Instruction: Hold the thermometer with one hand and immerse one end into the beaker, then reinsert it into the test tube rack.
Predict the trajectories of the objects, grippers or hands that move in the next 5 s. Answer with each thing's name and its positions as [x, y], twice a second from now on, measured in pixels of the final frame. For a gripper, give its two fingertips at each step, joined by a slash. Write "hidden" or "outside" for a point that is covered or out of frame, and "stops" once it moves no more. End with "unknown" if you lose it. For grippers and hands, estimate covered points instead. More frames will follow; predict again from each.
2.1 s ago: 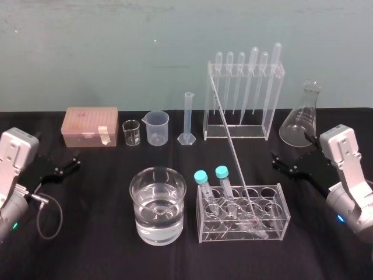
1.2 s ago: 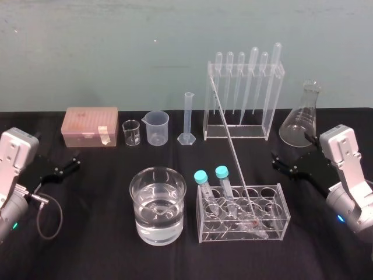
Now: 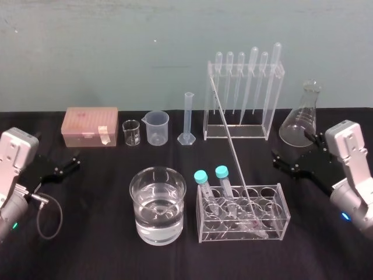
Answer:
glass thermometer: [234, 150] [234, 150] [234, 150] [234, 150] [234, 151] [233, 151] [232, 151] [233, 150] [237, 141] [246, 137] [254, 107]
robot's right gripper: [268, 148]/[299, 131] [253, 138]/[278, 124] [212, 125]/[237, 110] [192, 120]/[219, 106] [191, 118]/[218, 105] [195, 115]/[212, 107] [203, 113]/[208, 110] [205, 113]/[207, 112] [213, 102]/[215, 100] [230, 107]/[232, 106] [240, 68]/[242, 66]

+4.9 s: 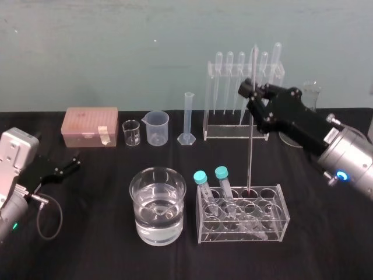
glass thermometer: [252, 120] [263, 52] [166, 58] [160, 96] [154, 133] [150, 163] [152, 163] [153, 163] stops
robot's right gripper: [236, 82]/[238, 81] outside [137, 5]/[138, 3] [107, 96]/[109, 94] [117, 126]/[119, 124] [121, 132]/[122, 129] [124, 131]/[125, 129] [126, 131]/[127, 129] [127, 133]/[128, 131] stops

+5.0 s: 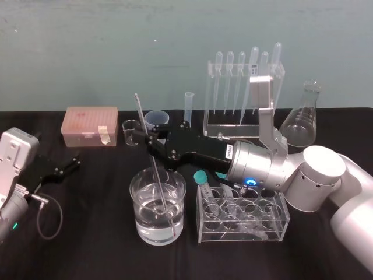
glass thermometer: [155, 165] [154, 163] [154, 162] [154, 162] [153, 162] [154, 163] [154, 156] [166, 123] [230, 73] [268, 67] [263, 109]
robot's right gripper: [128, 134]/[129, 132] [127, 132]/[128, 130] [127, 130]/[128, 128] [127, 130]/[128, 128] [126, 131]/[127, 129] [126, 132]/[128, 129] [127, 131]/[128, 128] [130, 78]/[132, 76] outside [261, 33]/[263, 32] [245, 75]/[246, 73]

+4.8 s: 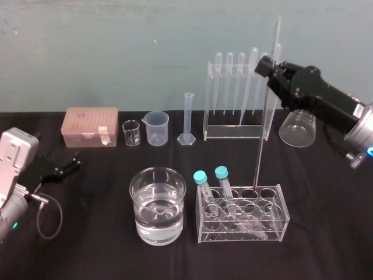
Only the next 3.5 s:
glass thermometer: [267, 103] [257, 118] [247, 133] [244, 146] [243, 149] [230, 154] [227, 155] [227, 155]
robot's right gripper: [252, 63]/[254, 62] [239, 78]/[241, 77] [228, 97]/[230, 96] [223, 112]/[225, 110] [222, 115]/[224, 113] [217, 117]/[225, 108] [212, 121]/[229, 103] [277, 99]/[308, 88]

